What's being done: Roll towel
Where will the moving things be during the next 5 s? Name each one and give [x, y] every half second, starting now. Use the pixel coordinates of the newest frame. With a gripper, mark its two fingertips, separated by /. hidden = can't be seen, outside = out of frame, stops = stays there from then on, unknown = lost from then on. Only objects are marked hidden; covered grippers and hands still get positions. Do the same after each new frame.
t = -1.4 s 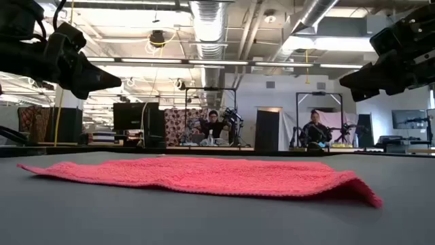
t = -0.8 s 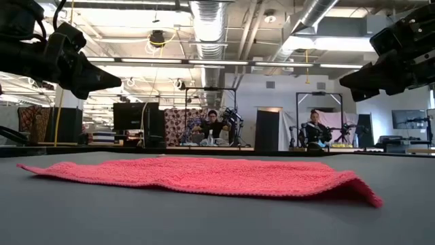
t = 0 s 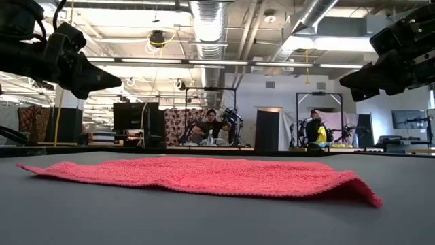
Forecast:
left gripper: [121, 83]/[120, 80] [121, 83]/[120, 80] [121, 83]/[120, 80] [121, 83]/[120, 80] [121, 83]/[120, 80] [121, 83]/[120, 80] [120, 84]/[120, 80] [121, 85]/[121, 80] [121, 76]/[121, 69] [123, 61]/[126, 55] [96, 71]/[105, 71]
right gripper: [340, 83]/[341, 80] [340, 83]/[341, 80] [340, 83]/[341, 80] [340, 83]/[341, 80] [340, 83]/[341, 80] [340, 83]/[341, 80] [340, 83]/[341, 80] [340, 83]/[341, 80] [334, 66]/[335, 63] [314, 30]/[316, 26] [297, 18]/[295, 14]

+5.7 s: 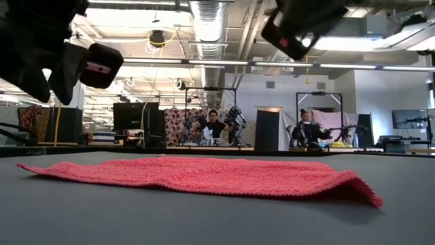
pink towel: [209, 174] [209, 174] [209, 174] [209, 175] [210, 175] [211, 164] [213, 119] [212, 86] [207, 110] [209, 129] [213, 148]
left gripper: [46, 101]/[67, 104] [26, 112]/[77, 112] [24, 137]/[77, 134] [18, 158]/[72, 151] [14, 175]/[64, 165] [38, 155]/[62, 150] [65, 122]/[71, 120] outside [154, 54]/[158, 52] [146, 95]/[150, 93] [136, 146]/[140, 144]
right gripper: [298, 38]/[286, 35] [324, 46]/[310, 43] [360, 96]/[320, 105] [360, 149]/[323, 150] [351, 194]/[326, 183] [341, 172]/[326, 162] [330, 120]/[323, 117] outside [260, 46]/[256, 44] [271, 82]/[267, 81] [284, 129]/[280, 127]

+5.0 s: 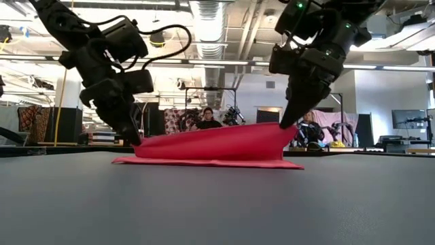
pink towel: [213, 148] [211, 153] [210, 158] [207, 158] [206, 158] [206, 158] [201, 159] [194, 161] [194, 161] [198, 162] [202, 162]
left gripper: [136, 146]/[140, 144] [132, 151]/[136, 149] [127, 156]/[131, 154] [119, 156]/[125, 152] [117, 143]/[125, 138] [128, 147]/[134, 144] [128, 153]/[133, 152] [117, 150]/[122, 149] [150, 148]/[155, 147] [167, 154]/[171, 153] [186, 124]/[190, 122]
right gripper: [284, 129]/[280, 127] [289, 149]/[285, 147] [292, 165]/[288, 162] [290, 151]/[286, 147] [277, 136]/[273, 133] [268, 147]/[264, 144] [261, 151]/[257, 148] [251, 142]/[247, 138] [249, 148]/[245, 144] [262, 159]/[258, 156] [238, 125]/[235, 122]

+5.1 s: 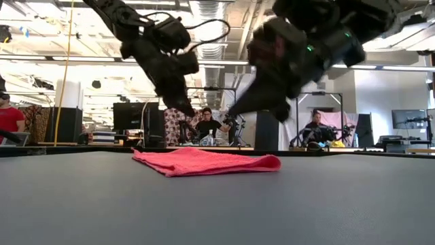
pink towel: [203, 162] [203, 162] [203, 162] [195, 161] [190, 161] [186, 162] [182, 162] [175, 163] stops
left gripper: [190, 116]/[194, 114] [164, 152]/[168, 150] [154, 157]/[159, 155] [144, 158]/[149, 156] [156, 157]/[160, 155] [172, 156]/[177, 155] [185, 148]/[189, 147] [181, 111]/[185, 110] [155, 113]/[168, 110] [115, 140]/[141, 135] [75, 167]/[115, 160]
right gripper: [231, 116]/[228, 112] [199, 132]/[197, 129] [197, 144]/[194, 141] [212, 152]/[208, 150] [224, 158]/[220, 154] [235, 162]/[231, 159] [241, 160]/[237, 156] [232, 132]/[228, 126] [229, 131]/[224, 124] [232, 148]/[224, 140] [234, 164]/[224, 155]

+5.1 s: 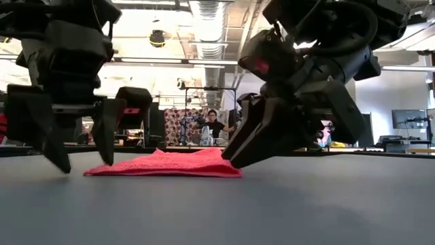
pink towel: [173, 164] [173, 164] [174, 164] [170, 163] [167, 163] [164, 163] [161, 163] [163, 162] [164, 160] stops
left gripper: [67, 173]/[109, 165] [77, 176]/[107, 169] [95, 174]/[106, 169] [95, 170]/[105, 166] [100, 155]/[108, 151] [104, 140]/[111, 136] [102, 140]/[109, 136] [105, 141]/[113, 137] [97, 142]/[104, 139] [88, 144]/[96, 141] [89, 147]/[97, 144]
right gripper: [235, 167]/[224, 159] [237, 167]/[225, 157] [239, 175]/[229, 163] [233, 175]/[228, 162] [235, 161]/[230, 153] [237, 147]/[232, 144] [215, 183]/[213, 163] [214, 179]/[210, 174] [209, 164]/[204, 159] [204, 149]/[199, 144] [215, 158]/[208, 154]

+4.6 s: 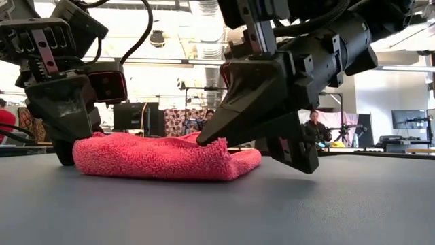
pink towel: [166, 157] [167, 162] [169, 168] [174, 167] [174, 166] [174, 165] [175, 166] [181, 168] [183, 168] [185, 166] [186, 164]
left gripper: [86, 144]/[94, 141] [90, 148]/[97, 144] [80, 165]/[88, 162] [86, 162]/[94, 158] [74, 144]/[90, 141] [62, 148]/[84, 145] [87, 147]/[107, 140] [99, 174]/[123, 162] [109, 173]/[123, 165] stops
right gripper: [203, 146]/[198, 141] [217, 162]/[211, 157] [221, 168]/[214, 165] [229, 173]/[221, 170] [233, 174]/[222, 171] [234, 174]/[221, 171] [234, 174]/[221, 171] [235, 174]/[222, 171] [241, 174]/[222, 170] [247, 165]/[228, 159] [243, 128]/[233, 116]

